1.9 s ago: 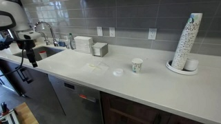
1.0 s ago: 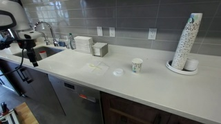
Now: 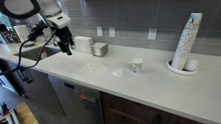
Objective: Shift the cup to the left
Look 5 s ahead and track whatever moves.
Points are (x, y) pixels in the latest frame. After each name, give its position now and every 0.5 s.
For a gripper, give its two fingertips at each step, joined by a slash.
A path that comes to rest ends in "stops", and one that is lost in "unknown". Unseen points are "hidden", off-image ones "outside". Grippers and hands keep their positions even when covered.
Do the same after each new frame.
gripper: (71, 55)/(73, 46) (84, 57)/(86, 48) (85, 56)/(88, 46) (105, 54)/(110, 45) (123, 57)/(127, 49) (129, 59)/(133, 51) (130, 59)/(134, 51) (131, 65)/(134, 58) (134, 67)/(136, 60) (137, 68)/(138, 63) (137, 67)/(137, 67)

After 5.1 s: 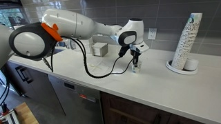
patterned paper cup: (136, 66) (135, 65) (127, 63) (115, 61) (108, 61) (101, 61) (92, 60) (86, 60) (84, 61) (84, 62) (85, 63)
gripper: (136, 67)/(136, 67) (136, 65)/(136, 64) (129, 62)/(129, 61) (115, 60)/(115, 60) (105, 60)/(105, 60) (104, 60)/(104, 60) (95, 57)/(95, 57) (90, 58)/(90, 58) (88, 58)/(88, 58) (88, 59)/(87, 59) (89, 60)/(88, 60)

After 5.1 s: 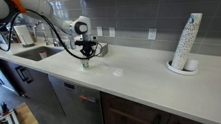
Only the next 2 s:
gripper: (89, 60)/(88, 60) (90, 57)/(84, 57) (89, 50)/(79, 50) (83, 48)/(74, 48) (76, 45)/(69, 44)

